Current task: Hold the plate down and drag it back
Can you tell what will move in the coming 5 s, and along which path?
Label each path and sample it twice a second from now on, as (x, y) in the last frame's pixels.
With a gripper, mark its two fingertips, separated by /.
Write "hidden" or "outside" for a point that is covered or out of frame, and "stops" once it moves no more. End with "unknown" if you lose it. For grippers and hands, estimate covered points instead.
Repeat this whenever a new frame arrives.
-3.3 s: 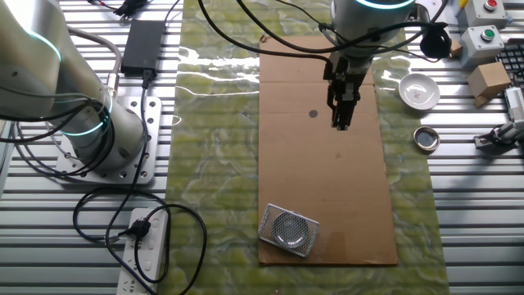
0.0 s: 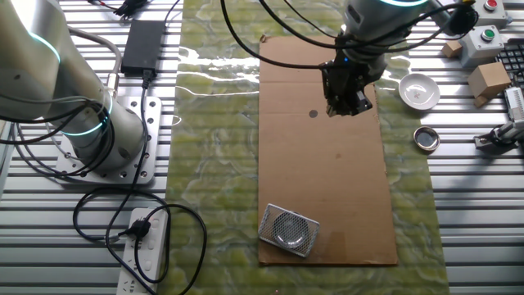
gripper: (331, 110)/(334, 116) (333, 113)/(333, 113) (333, 114)/(333, 114) (333, 114)/(333, 114) (328, 140)/(328, 140) (312, 178)/(312, 178) (304, 194)/(304, 194) stops

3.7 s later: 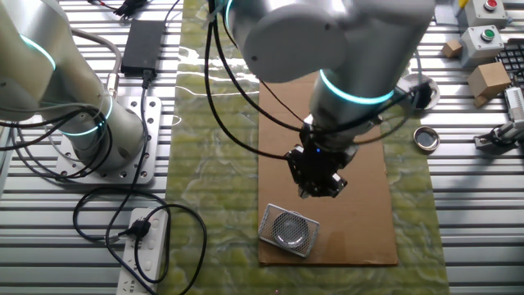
gripper: (304, 195)/(304, 195) (304, 194)/(304, 194) (304, 194)/(304, 194) (305, 195)/(305, 195) (304, 199)/(304, 199) (302, 203)/(302, 203) (296, 209)/(296, 209) (295, 217)/(295, 217) stops

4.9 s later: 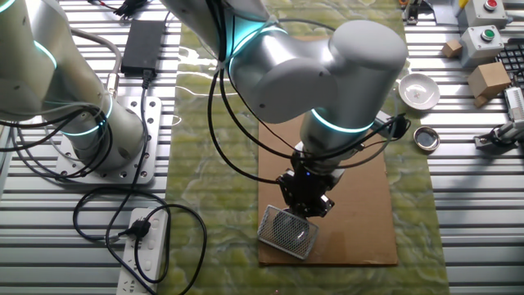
small round metal plate: (289, 228) (291, 222) (293, 216) (294, 211) (295, 209) stops
gripper: (295, 216)/(295, 216) (295, 211)/(295, 211) (296, 206)/(296, 206) (296, 201)/(296, 201) (298, 198)/(298, 198) stops

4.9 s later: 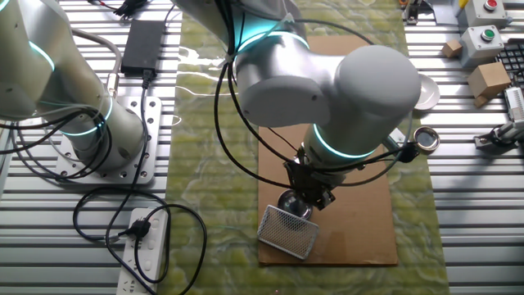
small round metal plate: (295, 206) (295, 206) (296, 201) (298, 194) (298, 194) (298, 194) (298, 194) (298, 192) (299, 186) (299, 179) (299, 173)
gripper: (299, 197)/(299, 197) (299, 197)/(299, 197) (300, 190)/(300, 190) (300, 177)/(300, 177) (299, 170)/(299, 170) (300, 183)/(300, 183) (300, 189)/(300, 189) (299, 182)/(299, 182) (299, 177)/(299, 177) (298, 168)/(298, 168) (298, 164)/(298, 164)

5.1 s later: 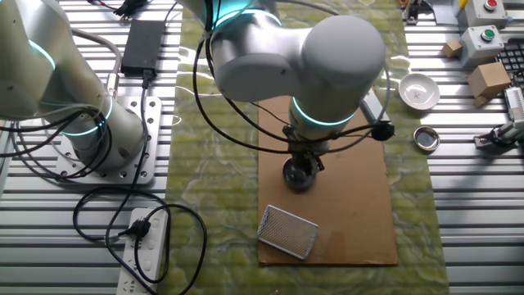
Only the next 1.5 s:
gripper: (298, 162)/(298, 162) (296, 156)/(296, 156) (295, 144)/(295, 144) (298, 142)/(298, 142)

